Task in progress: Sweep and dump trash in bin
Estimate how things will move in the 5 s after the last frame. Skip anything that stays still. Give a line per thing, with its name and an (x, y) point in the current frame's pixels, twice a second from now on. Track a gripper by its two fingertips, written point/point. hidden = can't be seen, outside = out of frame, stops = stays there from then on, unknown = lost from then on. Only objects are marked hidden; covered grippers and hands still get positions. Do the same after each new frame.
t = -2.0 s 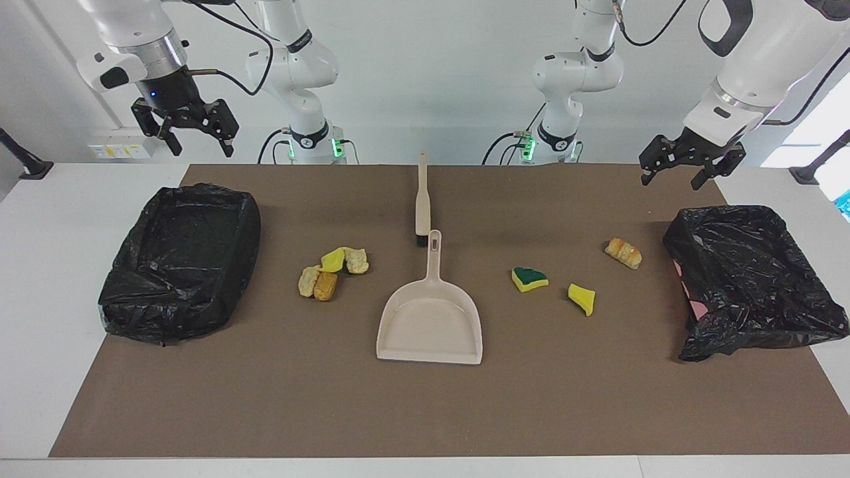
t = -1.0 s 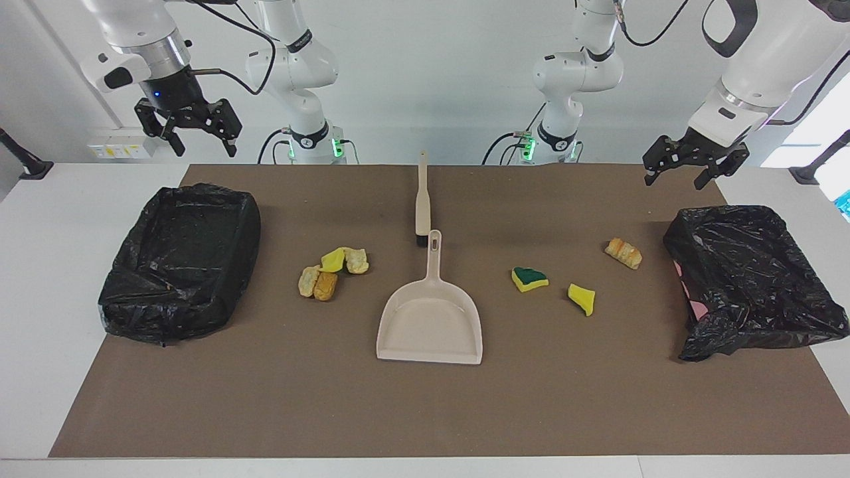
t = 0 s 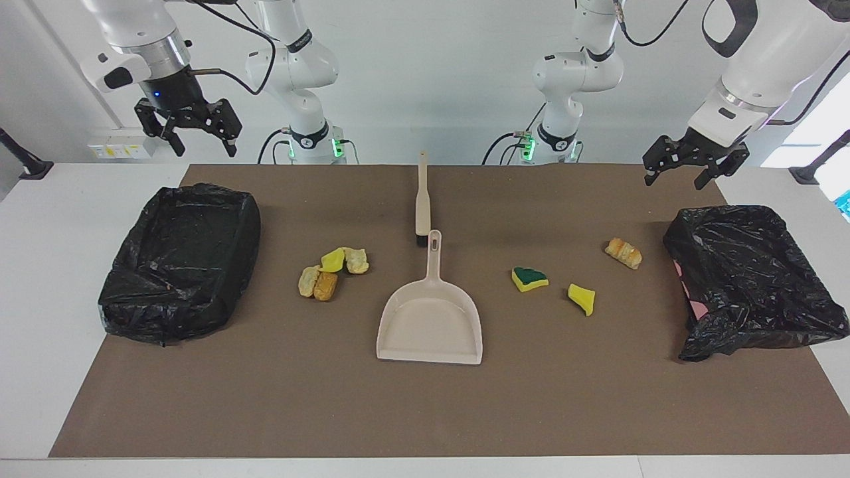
robot's left gripper: (651, 182)/(697, 185) (651, 182)/(697, 185) (651, 182)/(697, 185) (642, 185)/(689, 189) (591, 184)/(635, 193) (515, 177)/(553, 188) (454, 172)/(489, 182) (416, 180)/(447, 188) (406, 176)/(436, 183) (410, 181)/(432, 185) (429, 183)/(438, 184)

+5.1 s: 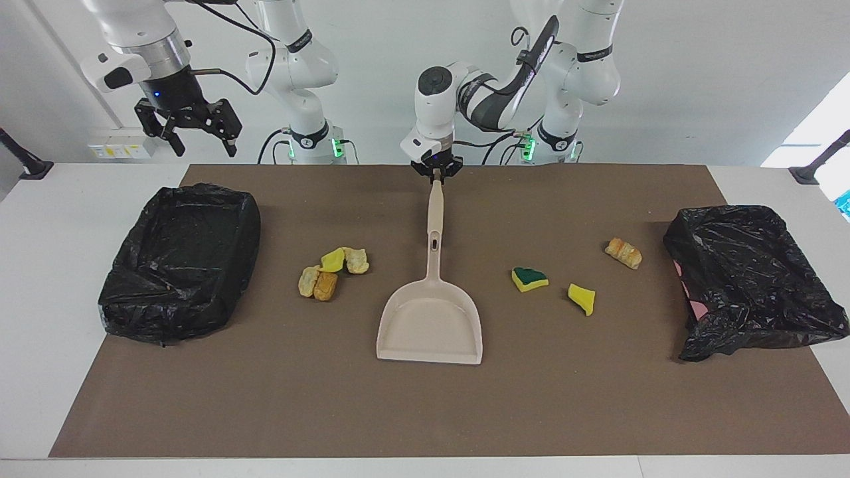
beige dustpan: (430, 308) (430, 308) (430, 308) (430, 308) (430, 308) (430, 308) (430, 308) (439, 311) (430, 290) (418, 259) (423, 256)
beige hand brush: (436, 202) (488, 212) (549, 225) (612, 220) (623, 226) (613, 237) (595, 249) (568, 245) (538, 242) (541, 246) (581, 266)
green and yellow sponge piece: (530, 279) (530, 279) (530, 279) (530, 279) (530, 279) (530, 279) (530, 279) (527, 279) (501, 281) (493, 283) (493, 283)
striped croissant piece: (623, 252) (623, 252) (623, 252) (623, 252) (622, 253) (607, 258) (579, 265) (548, 262) (518, 255) stops
robot's left gripper: (432, 182)/(440, 182) (469, 190)/(478, 187) (533, 204)/(541, 199) (592, 208)/(599, 201) (600, 215)/(607, 209) (594, 219)/(603, 215) (583, 226)/(593, 225) (561, 225)/(571, 225) (534, 219)/(543, 220) (531, 221)/(541, 221) (586, 241)/(596, 241)
robot's right gripper: (183, 153)/(231, 154) (183, 153)/(231, 154) (186, 153)/(234, 154) (262, 185)/(309, 178) (385, 238)/(425, 235) (410, 250)/(446, 252) (413, 252)/(442, 254) (421, 257)/(433, 255) (376, 240)/(387, 233) (358, 237)/(363, 226) (363, 239)/(367, 229)

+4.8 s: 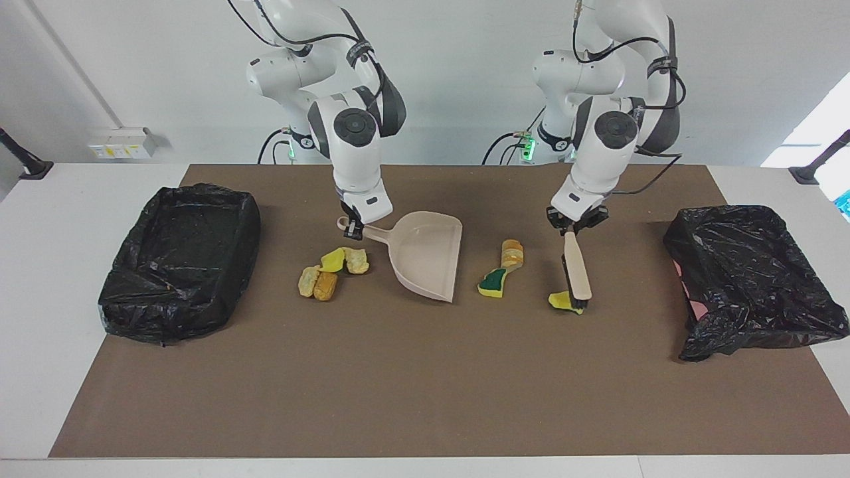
beige dustpan: (414, 254) (439, 260) (440, 260) (440, 260) (440, 261) (438, 263) (412, 261) (314, 240) (184, 224) (141, 217) (142, 221)
beige hand brush: (574, 262) (596, 276) (538, 264) (486, 241) (472, 239) (477, 241) (516, 244) (517, 231) (483, 216) (464, 207) (459, 208)
green and yellow sponge piece: (493, 283) (493, 283) (491, 282) (444, 280) (441, 280) (437, 281) (410, 281) (307, 263) (166, 246) (135, 240) (155, 244)
yellow sponge piece: (566, 301) (566, 301) (520, 282) (465, 262) (455, 262) (449, 263) (426, 262) (329, 241) (195, 226) (159, 220) (174, 223)
striped croissant piece: (511, 255) (511, 255) (511, 255) (486, 238) (474, 238) (465, 239) (442, 238) (355, 217) (229, 207) (185, 201) (192, 202)
robot's left gripper: (563, 234)/(574, 234) (589, 248)/(599, 249) (532, 240)/(542, 241) (484, 219)/(493, 220) (465, 214)/(474, 215) (459, 218)/(469, 218) (502, 227)/(511, 225) (506, 210)/(515, 208) (467, 195)/(475, 194) (452, 188)/(460, 188) (447, 193)/(471, 190)
robot's right gripper: (358, 238)/(362, 228) (384, 242)/(388, 232) (384, 242)/(388, 233) (384, 242)/(388, 233) (384, 242)/(388, 233) (384, 242)/(388, 233) (366, 243)/(372, 233) (251, 203)/(260, 193) (108, 182)/(122, 173) (59, 178)/(71, 168) (63, 189)/(71, 178)

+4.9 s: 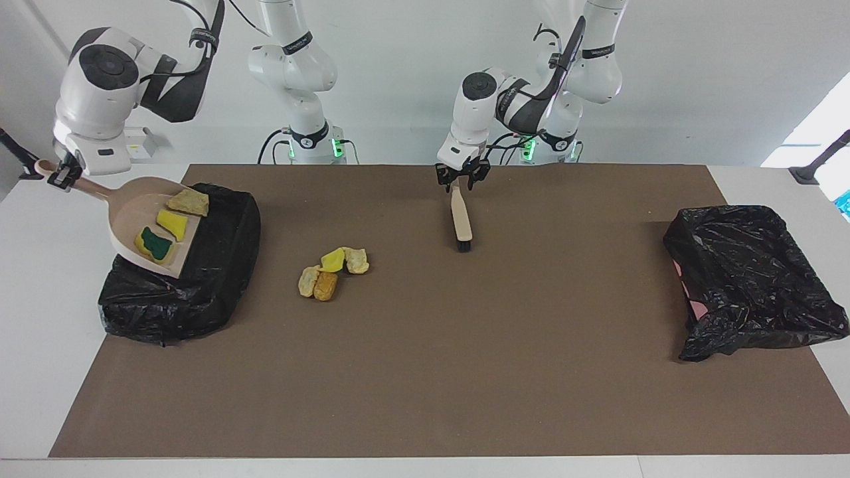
beige dustpan: (143, 222) (137, 216) (140, 208) (141, 190) (186, 187) (259, 216) (333, 258) (410, 300) (467, 330) (473, 337) (472, 338)
green and yellow sponge piece: (154, 244) (161, 240) (188, 237) (204, 236) stops
yellow sponge piece: (173, 224) (178, 219) (188, 217) (188, 218) (181, 222) stops
striped croissant piece: (187, 202) (215, 204) (221, 208) (224, 210) hidden (224, 210) stops
robot's left gripper: (447, 191)/(467, 189) (462, 208)/(493, 204) (505, 238)/(538, 238) (563, 261)/(599, 263) (601, 251)/(640, 254) (619, 216)/(662, 221) (627, 186)/(673, 190) (630, 176)/(677, 180) stops
robot's right gripper: (63, 188)/(71, 177) (62, 187)/(68, 175) (72, 184)/(74, 171) (68, 160)/(71, 147) (99, 133)/(107, 124) (208, 161)/(221, 156) (300, 197)/(315, 196) (393, 237)/(406, 237) (455, 270)/(468, 269) (460, 279)/(473, 279) (446, 270)/(474, 269)

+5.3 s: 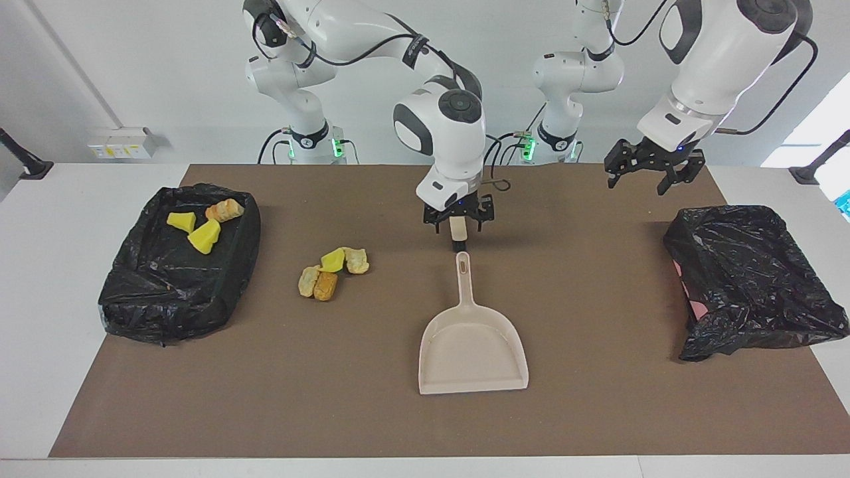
beige dustpan: (471, 339) (471, 339) (471, 339) (471, 339) (471, 339) (471, 339) (472, 339) (478, 338) (494, 325) (488, 305) (483, 287)
beige hand brush: (456, 207) (456, 207) (456, 207) (456, 207) (455, 207) (441, 207) (366, 210) (288, 234) (290, 249) (314, 251) (314, 243)
pale bread piece: (308, 280) (308, 280) (308, 280) (308, 280) (308, 280) (308, 280) (308, 280) (308, 280) (311, 280) (334, 278) (348, 278)
golden brown bread piece: (325, 285) (325, 285) (325, 285) (325, 285) (325, 285) (325, 285) (325, 285) (325, 285) (327, 285) (353, 284) (372, 284)
robot's left gripper: (614, 185)/(660, 191) (558, 220)/(602, 227) (488, 267)/(528, 270) (460, 279)/(498, 281) (458, 286)/(489, 285) (461, 286)/(486, 286) (464, 287)/(480, 286) (468, 287)/(481, 287) (497, 266)/(510, 268) (519, 253)/(529, 259) (527, 244)/(534, 254)
robot's right gripper: (439, 232)/(477, 230) (438, 179)/(471, 177) (433, 177)/(464, 176) (437, 175)/(465, 172) (446, 176)/(455, 175) (437, 178)/(446, 178) (366, 175)/(376, 175) (286, 194)/(297, 195) (281, 209)/(291, 209) (324, 213)/(334, 213) (305, 201)/(315, 202)

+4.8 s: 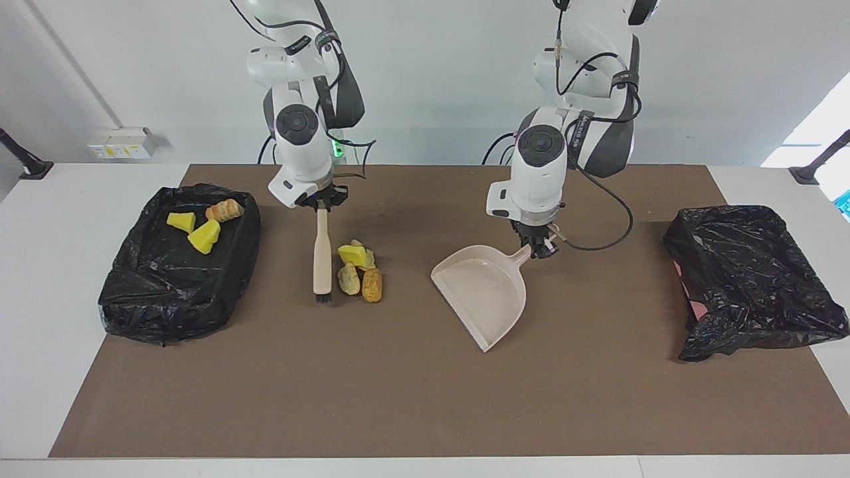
beige dustpan: (485, 289) (481, 283) (465, 278) (440, 266) (435, 266) (433, 266) (432, 266) (432, 266) (441, 271) (464, 276) (503, 274)
beige hand brush: (323, 250) (298, 231) (326, 243) (386, 248) (409, 238) (394, 238) (368, 268) (384, 264) (387, 244) (383, 203) (430, 170)
pale bread piece: (348, 279) (348, 278) (348, 278) (393, 294) (395, 297) (391, 300) (393, 299) (412, 282) (432, 278) (456, 283) (494, 283)
golden brown bread piece: (372, 284) (373, 284) (373, 284) (416, 287) (429, 283) (432, 283) (432, 283) (435, 282) (448, 287) (474, 293) (514, 295)
yellow sponge piece: (353, 256) (341, 252) (344, 251) (407, 256) (428, 258) (424, 258) (421, 260) (423, 256) (433, 258) (458, 261) (497, 260)
pale bread piece: (364, 256) (359, 259) (359, 259) (424, 254) (438, 252) (432, 250) (431, 250) (430, 249) (440, 252) (463, 253) (499, 251)
robot's left gripper: (526, 247)/(534, 256) (525, 248)/(531, 258) (510, 251)/(513, 261) (484, 247)/(485, 256) (478, 250)/(480, 259) (478, 250)/(479, 259) (477, 249)/(479, 259) (477, 248)/(479, 258) (484, 251)/(487, 261) (513, 255)/(517, 265) (574, 252)/(579, 263)
robot's right gripper: (318, 210)/(328, 209) (299, 192)/(309, 193) (327, 205)/(337, 206) (390, 215)/(399, 215) (418, 204)/(427, 203) (355, 201)/(365, 199) (315, 241)/(325, 238) (367, 223)/(376, 220) (379, 212)/(389, 210) (375, 160)/(385, 160) (425, 147)/(434, 147)

